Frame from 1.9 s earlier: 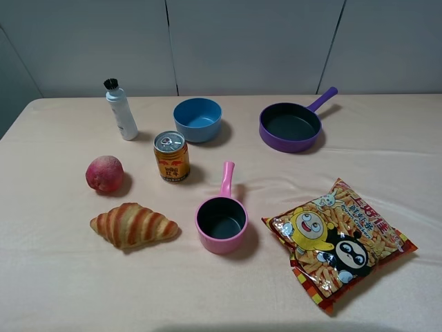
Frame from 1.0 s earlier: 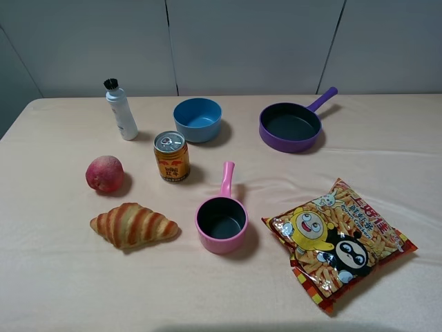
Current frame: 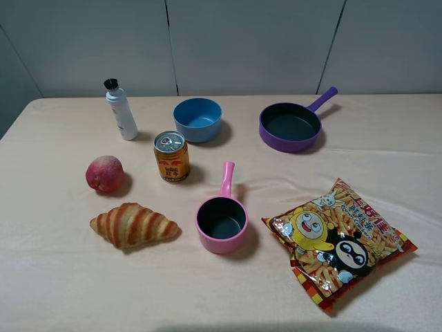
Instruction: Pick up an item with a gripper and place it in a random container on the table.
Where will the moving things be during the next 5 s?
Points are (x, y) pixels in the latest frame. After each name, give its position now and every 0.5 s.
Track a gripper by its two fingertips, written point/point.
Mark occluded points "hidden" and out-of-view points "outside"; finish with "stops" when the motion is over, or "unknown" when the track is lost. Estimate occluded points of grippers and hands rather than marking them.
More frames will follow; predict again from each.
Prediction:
black robot gripper: outside outside outside outside (25, 158)/(0, 136) (61, 148)/(42, 122) (109, 135)/(97, 105) (136, 139)/(125, 109) (156, 150)/(145, 120) (175, 160)/(165, 131) (181, 172)/(169, 142)

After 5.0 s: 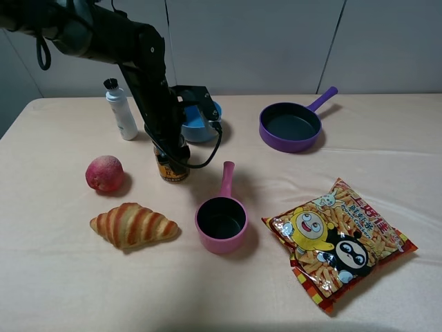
gold Red Bull can: (172, 157) (172, 157) (172, 157) (172, 154) (171, 150) (167, 144) (179, 147) (191, 151) (201, 157) (208, 168) (217, 180)
black robot gripper: (181, 173)/(169, 143) (182, 179)/(170, 149) (180, 174)/(171, 152) (180, 171)/(171, 149) (180, 168)/(170, 145) (176, 164)/(166, 140) (188, 170)/(178, 143) (200, 176)/(190, 146) (210, 183)/(200, 152) (218, 194)/(207, 162) (226, 206)/(215, 173)

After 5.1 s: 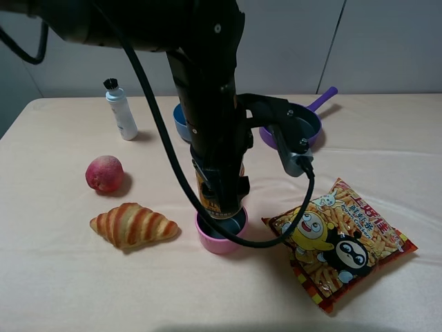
gold Red Bull can: (220, 185) (223, 199) (224, 205) (224, 205) (223, 209) (222, 213) stops
black robot gripper: (229, 211)/(218, 178) (231, 222)/(221, 192) (233, 227)/(222, 197) (233, 228)/(222, 198) (232, 231)/(221, 202) (231, 234)/(220, 205) (231, 234)/(220, 205) (232, 235)/(220, 204) (235, 237)/(219, 200) (236, 240)/(218, 197) (236, 235)/(217, 191)

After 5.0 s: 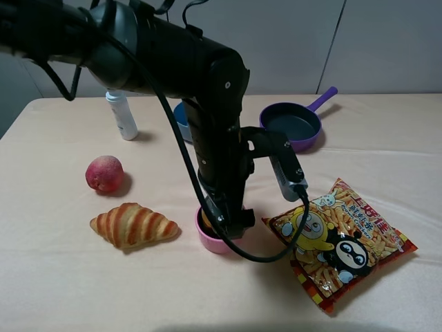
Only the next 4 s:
black robot gripper: (235, 238)/(218, 194) (228, 202)/(209, 158) (184, 196)/(164, 147) (109, 226)/(88, 172) (34, 257)/(12, 198) (14, 303)/(0, 258) outside outside outside

